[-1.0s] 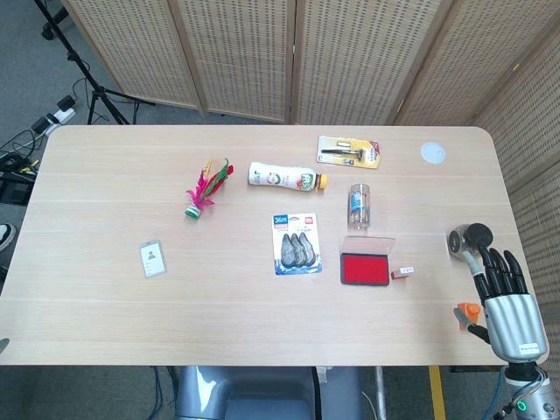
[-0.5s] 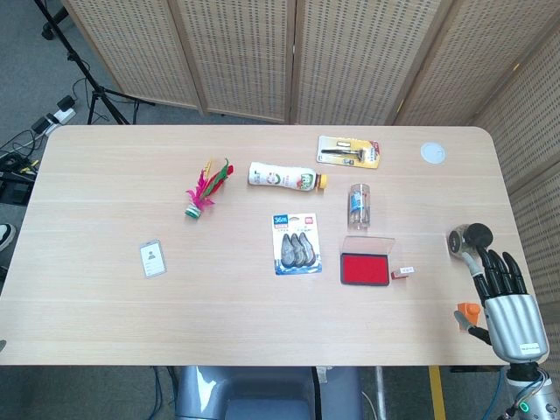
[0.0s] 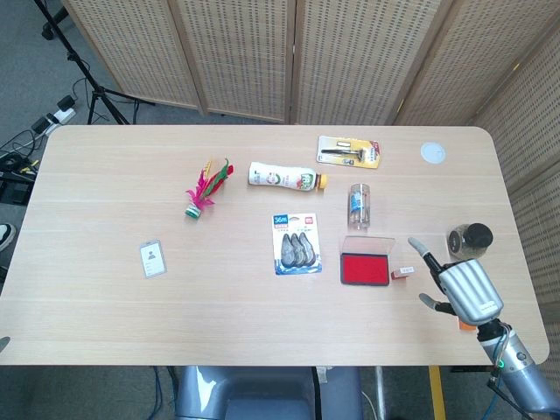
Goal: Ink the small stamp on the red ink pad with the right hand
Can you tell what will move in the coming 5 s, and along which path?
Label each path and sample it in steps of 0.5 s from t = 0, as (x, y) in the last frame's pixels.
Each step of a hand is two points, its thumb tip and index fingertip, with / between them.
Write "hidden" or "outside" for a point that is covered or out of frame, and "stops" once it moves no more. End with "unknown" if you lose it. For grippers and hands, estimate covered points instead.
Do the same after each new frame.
small red and white stamp: (403, 273) (403, 273) (403, 273) (403, 273) (403, 273) (397, 270) (373, 262) (362, 266) (367, 268) stops
right robot hand: (421, 296)/(410, 240) (403, 291)/(385, 249) (405, 282)/(393, 256) (407, 276)/(397, 259) (406, 275)/(400, 262) (403, 274)/(397, 261) (377, 269)/(369, 256) (365, 271)/(355, 258) (369, 272)/(359, 260) stops

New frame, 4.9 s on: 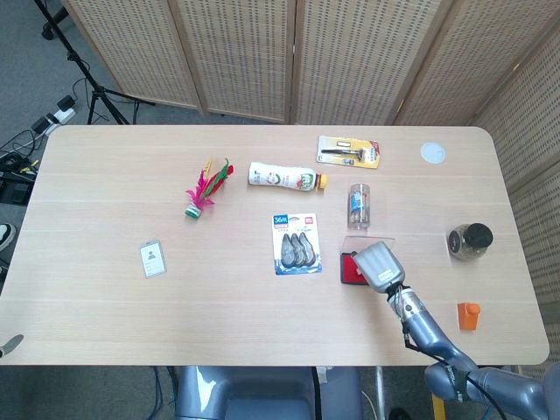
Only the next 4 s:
small red and white stamp: (366, 270) (366, 270) (374, 270) (400, 283) (409, 292) stops
right robot hand: (367, 273)/(359, 262) (367, 273)/(359, 262) (376, 275)/(367, 262) (405, 287)/(397, 274) (415, 295)/(407, 283) (416, 296)/(408, 284) (417, 299)/(403, 279) (425, 305)/(411, 267) (436, 309)/(431, 253)

